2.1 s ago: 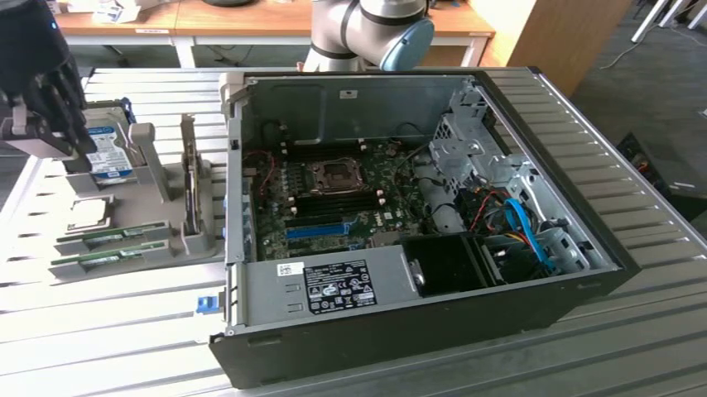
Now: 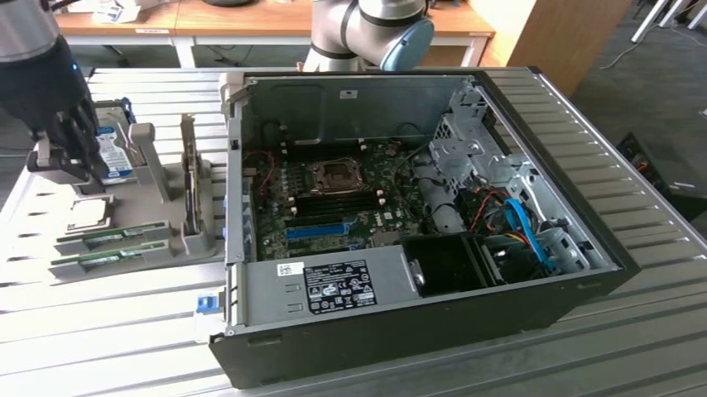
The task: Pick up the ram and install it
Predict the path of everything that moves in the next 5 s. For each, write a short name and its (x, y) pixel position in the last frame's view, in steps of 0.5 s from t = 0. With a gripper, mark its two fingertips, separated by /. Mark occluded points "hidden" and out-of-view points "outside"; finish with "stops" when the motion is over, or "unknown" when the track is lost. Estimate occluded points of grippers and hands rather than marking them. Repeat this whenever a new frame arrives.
black robot gripper: (93, 192)/(99, 174) (96, 197)/(102, 179) (99, 202)/(105, 184) (102, 207)/(108, 188) (105, 211)/(111, 193) (108, 215)/(113, 196) (110, 218)/(115, 199) (113, 221)/(117, 203) (114, 223)/(118, 204) (113, 225)/(118, 206) (112, 229)/(117, 210)

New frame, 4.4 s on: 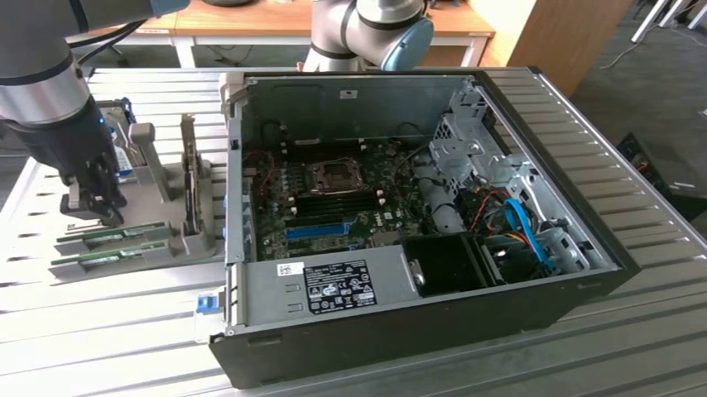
black robot gripper: (114, 224)/(118, 205) (112, 228)/(118, 209) (111, 232)/(117, 213) (111, 234)/(116, 216) (110, 237)/(116, 218) (110, 240)/(115, 221) (109, 243)/(115, 224) (113, 247)/(118, 228) (116, 251)/(120, 233) (119, 254)/(123, 236) (123, 257)/(127, 238)

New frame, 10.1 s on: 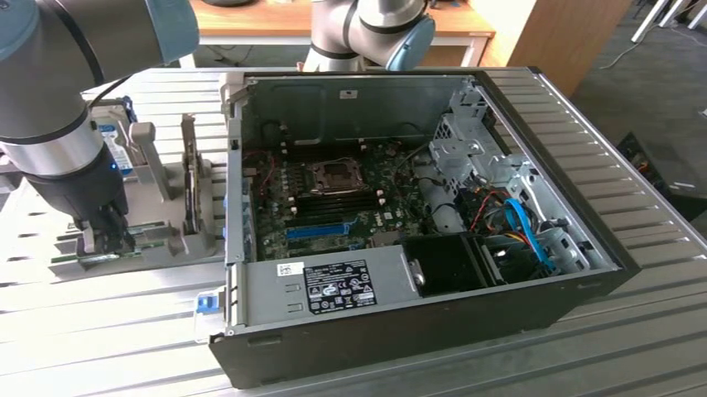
green RAM stick: (110, 255) (110, 254) (110, 254) (107, 249) (104, 244) (98, 237) (91, 229) (84, 220) (76, 212) (69, 204) (63, 196)
black robot gripper: (126, 251)/(127, 247) (125, 250)/(126, 246) (125, 249)/(126, 245) (122, 245)/(123, 241) (118, 240)/(120, 236) (113, 233)/(115, 229) (107, 225)/(109, 221) (101, 216)/(103, 212) (95, 208)/(97, 203) (89, 199)/(92, 195) (84, 193)/(86, 188)

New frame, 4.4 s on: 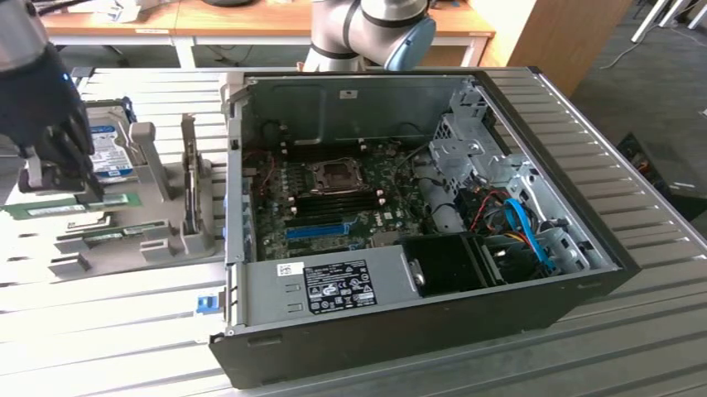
green RAM stick: (71, 205) (64, 197) (59, 191) (53, 184) (48, 177) (43, 171) (38, 165) (35, 161) (37, 160) (43, 159) (49, 159)
black robot gripper: (91, 201)/(93, 196) (85, 194)/(87, 190) (81, 187)/(83, 183) (76, 181)/(78, 177) (71, 174)/(74, 169) (68, 167)/(70, 163) (63, 161)/(66, 157) (60, 156)/(62, 152) (62, 154)/(64, 150) (67, 154)/(70, 149) (73, 153)/(75, 149)

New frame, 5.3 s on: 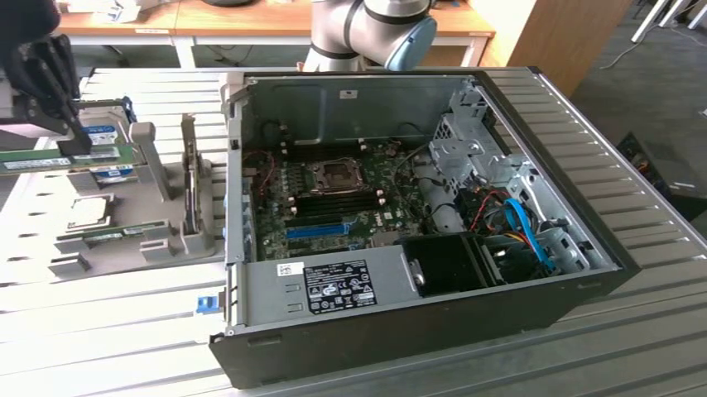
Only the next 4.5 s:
green RAM stick: (53, 159) (68, 158) (84, 157) (99, 156) (115, 155) (131, 154) (147, 153) (162, 152) (177, 151) (192, 150)
black robot gripper: (76, 153)/(78, 149) (91, 153)/(93, 148) (106, 152)/(108, 147) (122, 151)/(123, 147) (137, 150)/(139, 146) (153, 150)/(155, 145) (169, 149)/(170, 144) (184, 148)/(185, 143) (198, 147)/(199, 143) (213, 146)/(214, 142)

